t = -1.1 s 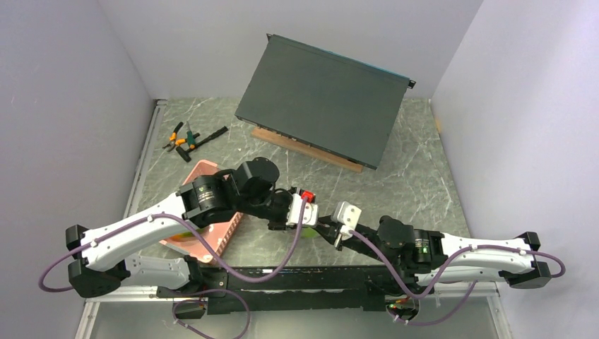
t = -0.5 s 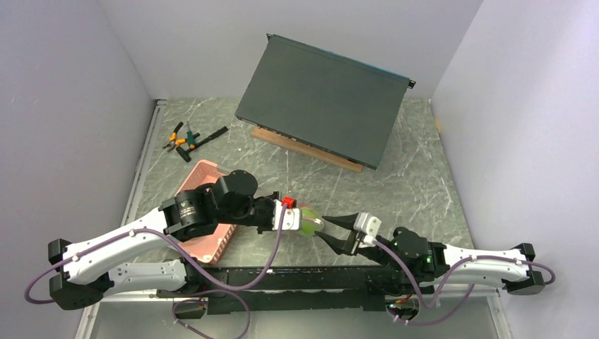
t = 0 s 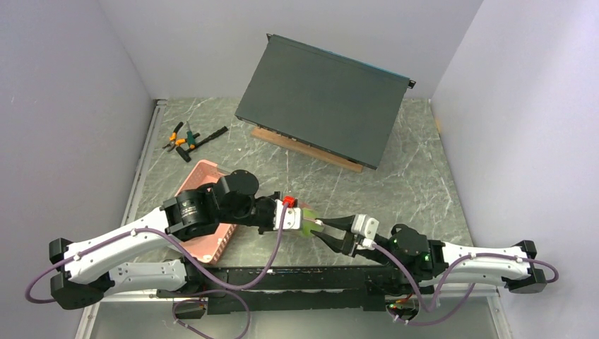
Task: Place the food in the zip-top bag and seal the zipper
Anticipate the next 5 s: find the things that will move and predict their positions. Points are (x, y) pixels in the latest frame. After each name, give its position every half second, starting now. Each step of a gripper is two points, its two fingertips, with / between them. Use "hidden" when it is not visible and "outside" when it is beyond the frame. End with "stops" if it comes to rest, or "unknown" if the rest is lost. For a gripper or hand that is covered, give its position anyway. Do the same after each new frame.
clear zip-top bag with toy food: (299, 221) (294, 224) (288, 224) (290, 224) (297, 222) (299, 223) (298, 226) (295, 226) (297, 223) (304, 217) (313, 211)
robot's left gripper: (299, 219)/(299, 219) (305, 211)/(304, 232) (316, 222)/(314, 232) (315, 225)/(315, 225) (307, 216)/(307, 216) (293, 216)/(293, 216) (294, 215)/(294, 215) (294, 216)/(294, 216) (283, 203)/(283, 203) (258, 195)/(258, 195) (254, 178)/(260, 200)
robot's right gripper: (309, 230)/(313, 220) (306, 224)/(306, 224) (307, 224)/(307, 223) (308, 223)/(308, 222) (317, 217)/(317, 216) (315, 227)/(322, 211) (302, 228)/(311, 207) (300, 217)/(300, 216) (313, 208)/(313, 208) (331, 201)/(331, 201) (334, 200)/(335, 199)

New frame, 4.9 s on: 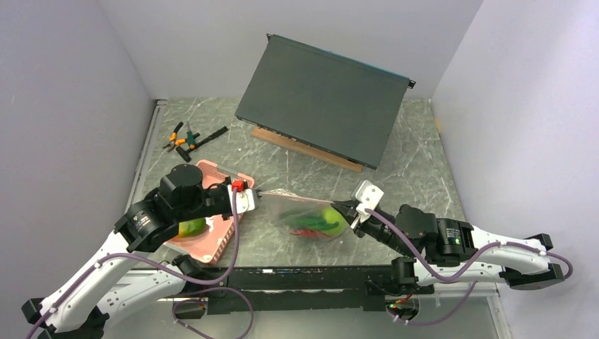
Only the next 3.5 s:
clear zip-top bag with toy food: (305, 215) (338, 197) (356, 193) (332, 208) (319, 215) stops
robot's left gripper: (259, 192)/(260, 195) (237, 161)/(256, 192) (215, 170)/(239, 194) (200, 195)/(219, 211) (196, 203)/(214, 216) (194, 206)/(212, 218) (178, 205)/(198, 214) (134, 183)/(152, 194)
robot's right gripper: (333, 202)/(333, 202) (356, 184)/(356, 184) (378, 178)/(379, 177) (295, 218)/(295, 218) (280, 231)/(281, 231) (269, 242)/(279, 232) (264, 223)/(287, 198) (314, 148)/(353, 129)

